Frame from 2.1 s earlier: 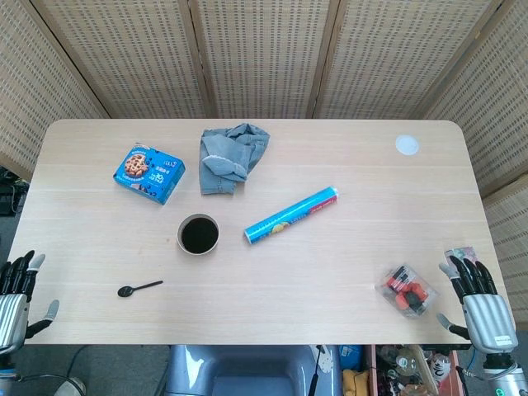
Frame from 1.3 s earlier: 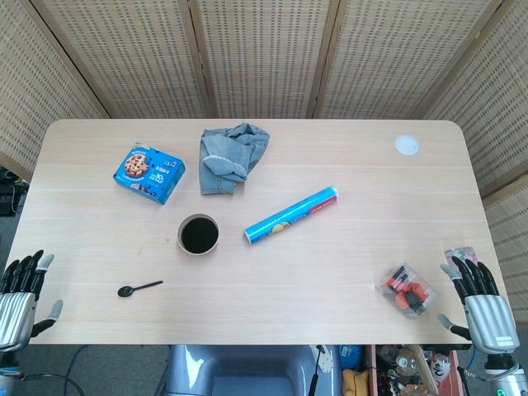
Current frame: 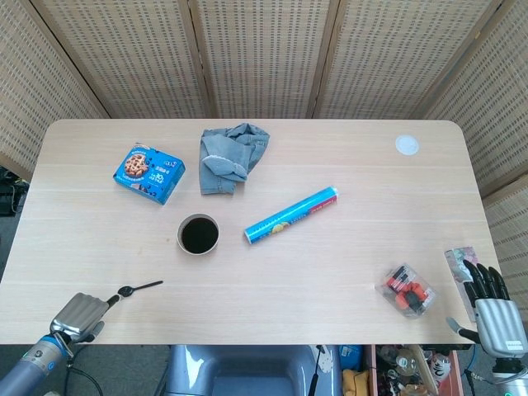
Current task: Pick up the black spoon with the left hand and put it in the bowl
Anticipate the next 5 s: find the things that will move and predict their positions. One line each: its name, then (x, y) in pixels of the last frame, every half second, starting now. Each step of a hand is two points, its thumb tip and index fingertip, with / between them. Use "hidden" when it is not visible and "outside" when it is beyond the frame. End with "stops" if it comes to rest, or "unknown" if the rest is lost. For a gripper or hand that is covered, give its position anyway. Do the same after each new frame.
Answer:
black spoon: (138, 288) (138, 287) (147, 272) (153, 259) (153, 259) (156, 260) (164, 263) (168, 267) (167, 267) (165, 267) (161, 265)
left hand: (101, 324)/(120, 297) (110, 320)/(128, 293) (120, 301)/(136, 276) (126, 287)/(142, 260) (126, 279)/(141, 252) (129, 273)/(143, 246) (142, 274)/(157, 247) (147, 286)/(165, 259) (150, 299)/(171, 274) (145, 299)/(164, 275) (131, 289)/(149, 263)
right hand: (449, 319)/(455, 269) (453, 320)/(459, 270) (456, 322)/(463, 271) (460, 323)/(467, 273) (461, 324)/(470, 273) stops

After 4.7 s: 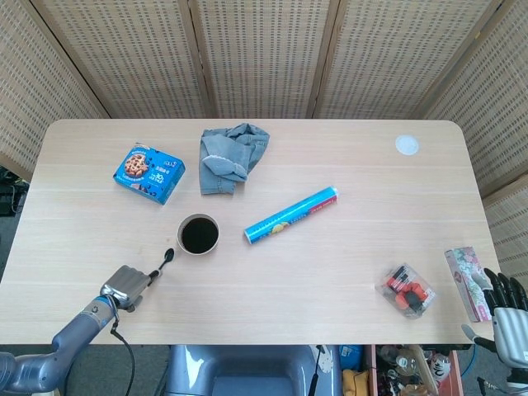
black spoon: (163, 266) (160, 264) (160, 264) (160, 263) (158, 259) stops
left hand: (140, 298)/(160, 273) (123, 280)/(139, 253) (130, 291)/(147, 265) (134, 299)/(152, 272) (125, 288)/(141, 260) (124, 284)/(140, 257) (128, 289)/(144, 263) (127, 285)/(142, 259) (127, 270)/(139, 239) (123, 261)/(129, 234) (126, 259)/(128, 241)

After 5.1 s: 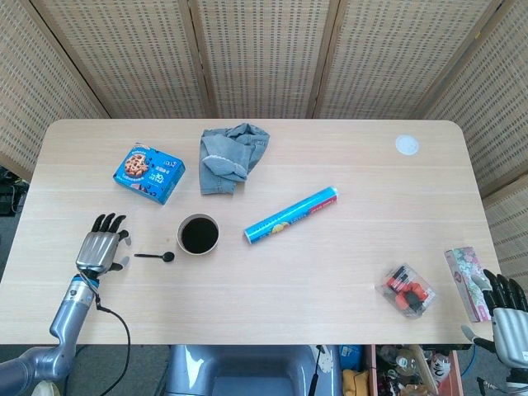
black spoon: (157, 257) (157, 257) (157, 257) (157, 257) (157, 256) (157, 256) (155, 255) (154, 249) (162, 239) (177, 231) (191, 234)
left hand: (127, 258)/(129, 243) (134, 258)/(136, 246) (139, 257)/(141, 249) (140, 258)/(141, 252) (140, 258)/(141, 252) (140, 258)/(141, 252) (138, 256)/(139, 250) (136, 247)/(138, 241) (144, 233)/(146, 227) (167, 224)/(170, 219) (186, 224)/(190, 219)

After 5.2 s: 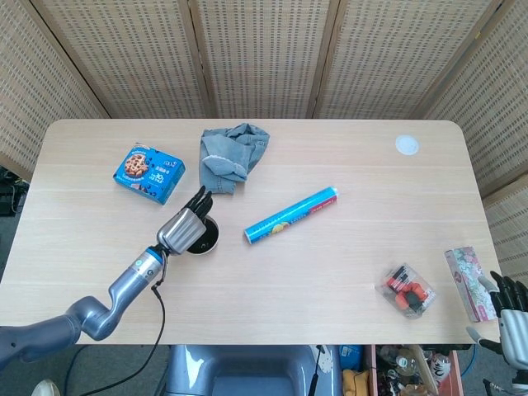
black spoon: (196, 235) (203, 230) (189, 229) (199, 233) (201, 230) (197, 231) (203, 235) (197, 229) (199, 234) (201, 227) (200, 223)
left hand: (193, 224)/(197, 219) (200, 218)/(204, 214) (186, 217)/(190, 213) (197, 222)/(201, 218) (198, 220)/(202, 215) (193, 219)/(197, 215) (200, 225)/(204, 220) (194, 220)/(198, 216) (196, 226)/(200, 221) (199, 227)/(208, 214) (185, 232)/(199, 199)

